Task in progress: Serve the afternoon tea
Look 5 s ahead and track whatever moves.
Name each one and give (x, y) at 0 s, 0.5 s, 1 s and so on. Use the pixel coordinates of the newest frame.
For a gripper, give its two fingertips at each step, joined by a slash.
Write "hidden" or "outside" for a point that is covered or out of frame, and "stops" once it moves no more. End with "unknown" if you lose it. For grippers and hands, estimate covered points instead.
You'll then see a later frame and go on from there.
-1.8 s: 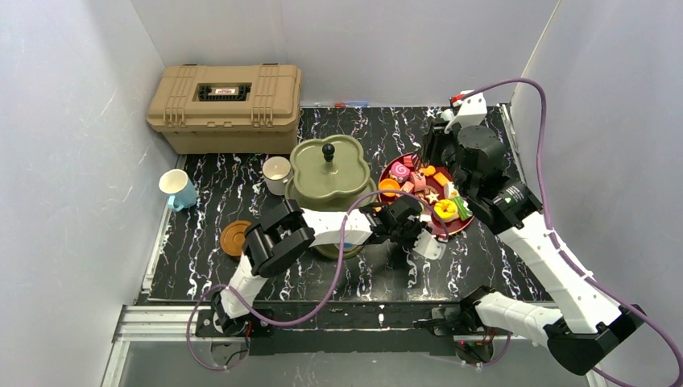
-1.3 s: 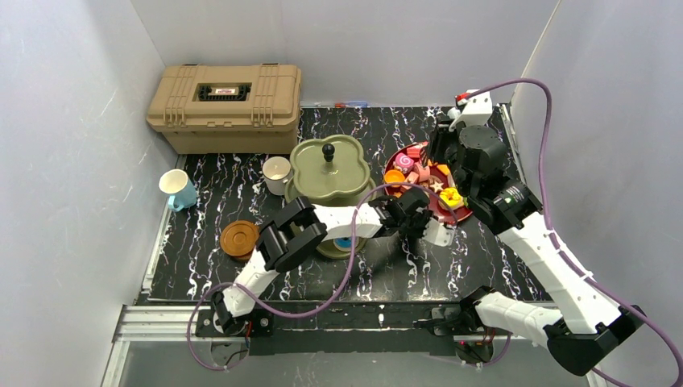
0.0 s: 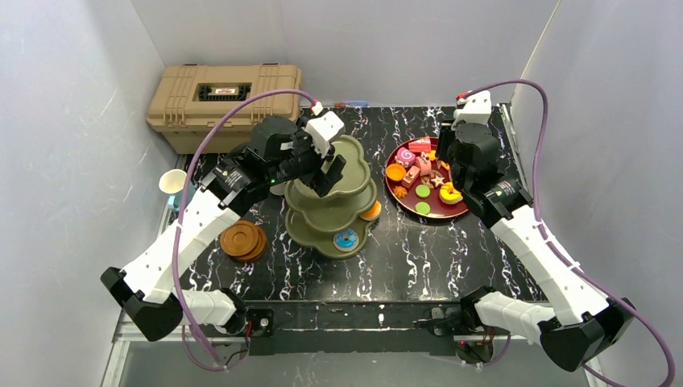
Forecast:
green three-tier stand: (331, 195) (331, 195) (332, 193) (334, 185) (334, 177) stops
blue donut: (345, 241) (345, 240) (346, 238) (347, 228) (349, 220) stops
orange donut: (369, 210) (369, 210) (370, 209) (371, 200) (369, 192) stops
serving tongs: (446, 139) (449, 140) (450, 142) (450, 145) (449, 150) (443, 159) (438, 159) (434, 153) stops
robot's left gripper: (322, 152)/(343, 176) (322, 152)/(340, 163) (331, 153)/(338, 158) (334, 142)/(341, 147) (334, 133)/(341, 138) (323, 123)/(350, 142) (264, 103)/(298, 120) (211, 127)/(247, 135) (203, 140)/(238, 144) stops
robot's right gripper: (444, 133)/(457, 133) (446, 132)/(458, 133) (445, 135)/(458, 135) (445, 140)/(457, 140) (445, 146)/(457, 146) (441, 161)/(453, 161) (438, 153)/(449, 154) (432, 144)/(442, 145) stops

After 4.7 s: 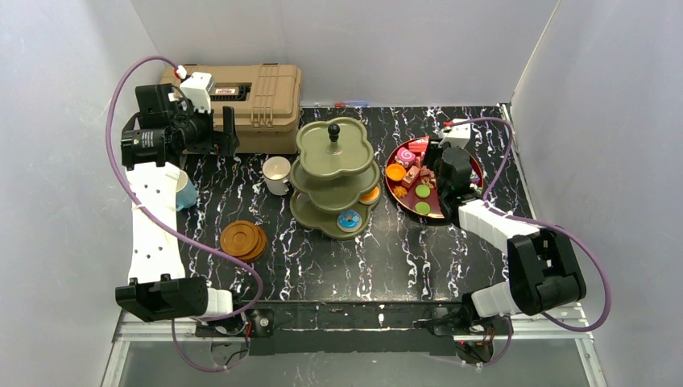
pink roll cake: (423, 166) (424, 163) (425, 160) (426, 157) (411, 165) (384, 199) (364, 216) (349, 221) (348, 222) (357, 219) (356, 214)
serving tongs: (433, 151) (435, 146) (438, 142) (440, 137) (431, 147) (404, 176) (380, 193) (362, 203) (364, 210) (376, 208) (377, 201)
robot's left gripper: (204, 137)/(239, 142) (204, 137)/(238, 142) (205, 139)/(239, 143) (205, 139)/(239, 143) (205, 138)/(240, 143) (205, 141)/(240, 145) (205, 150)/(241, 154) (205, 151)/(241, 156) (206, 151)/(241, 157) (272, 139)/(298, 154) (305, 132)/(328, 151)
robot's right gripper: (430, 143)/(445, 144) (428, 140)/(442, 141) (429, 139)/(442, 139) (434, 131)/(447, 131) (426, 138)/(439, 137) (400, 171)/(412, 168) (364, 197)/(376, 192) (352, 199)/(364, 194) (354, 212)/(366, 207) (366, 203)/(379, 200) (380, 201)/(393, 197)

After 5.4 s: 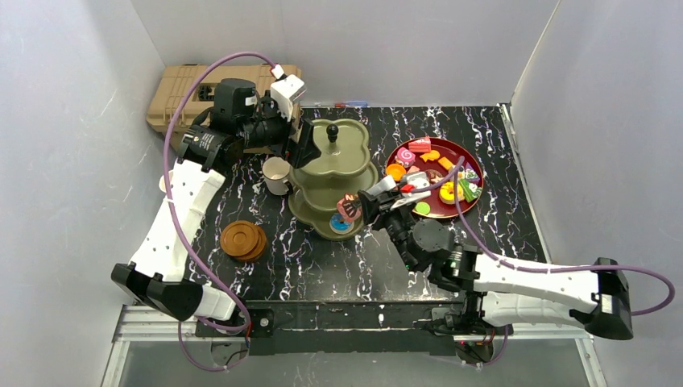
pink roll cake: (349, 207) (345, 196) (340, 191) stops
serving tongs: (369, 193) (367, 183) (363, 182) (363, 184) (360, 186) (362, 184) (380, 185) (418, 169) (420, 163) stops
robot's right gripper: (360, 189)/(373, 185) (357, 179)/(371, 176) (354, 174)/(368, 172) (357, 177)/(370, 176) (352, 178)/(366, 177) (350, 178)/(367, 176) (364, 173)/(381, 171) (406, 164)/(423, 166) (416, 157)/(433, 160) (410, 150)/(425, 153) (417, 150)/(432, 153)

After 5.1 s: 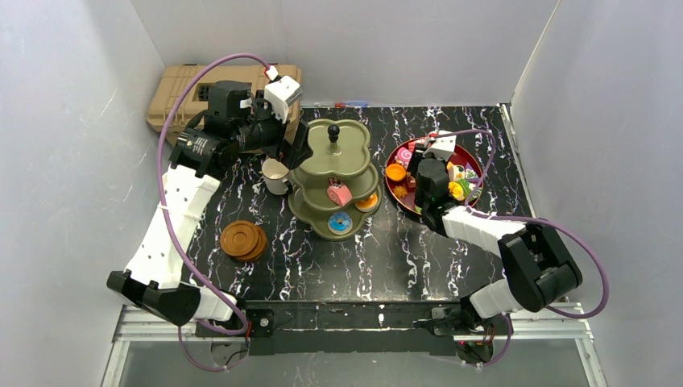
salmon rectangular cake: (411, 176) (403, 171) (396, 166) (389, 162) (375, 172) (368, 177) stops
serving tongs: (418, 159) (416, 155) (413, 151) (410, 147) (395, 152) (385, 155) (382, 155) (392, 150) (412, 146) (452, 164) (465, 170)
robot's right gripper: (418, 150)/(433, 153) (414, 155)/(427, 156) (416, 152)/(428, 153) (404, 143)/(416, 142) (386, 151)/(397, 149) (375, 151)/(385, 148) (373, 151)/(387, 147) (384, 144)/(396, 142) (406, 141)/(418, 140) (464, 153)/(474, 157) (469, 167)/(486, 174)

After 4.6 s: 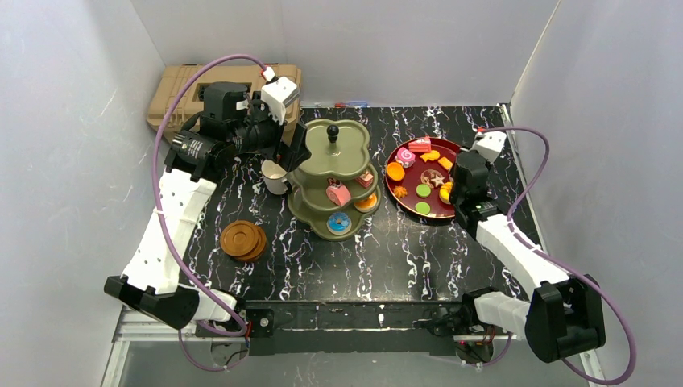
yellow donut: (451, 192) (450, 193) (447, 193) (440, 189) (424, 168) (397, 164) (369, 160) (346, 156) stops
serving tongs: (463, 169) (465, 171) (464, 170) (461, 165) (457, 148) (433, 136) (409, 124) (388, 114) (387, 113) (391, 110) (399, 110)
robot's right gripper: (465, 157)/(477, 161) (469, 166)/(486, 173) (464, 163)/(478, 169) (461, 160)/(473, 164) (454, 142)/(466, 146) (435, 114)/(445, 117) (416, 94)/(425, 96) (380, 110)/(390, 111) (380, 110)/(390, 110) (379, 107)/(391, 107) (391, 100)/(403, 100)

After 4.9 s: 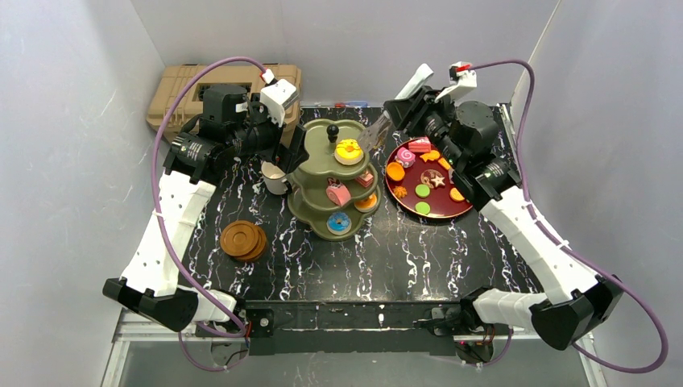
small white cake: (458, 172) hidden (458, 172) (457, 173) (457, 174) (457, 174) (456, 175) (455, 175) (446, 171) (423, 170) (404, 192)
serving tongs: (396, 107) (422, 127) (454, 145) (471, 148) (472, 144) (473, 141) (471, 141) (469, 142) (459, 137) (438, 136) (423, 157)
robot's right gripper: (387, 102)/(399, 102) (414, 116)/(426, 117) (458, 148)/(469, 151) (473, 148)/(486, 153) (469, 136)/(482, 141) (471, 130)/(486, 135) (468, 132)/(483, 137) (465, 135)/(480, 139) (463, 134)/(474, 137) (430, 119)/(444, 120) (413, 157)/(426, 158)

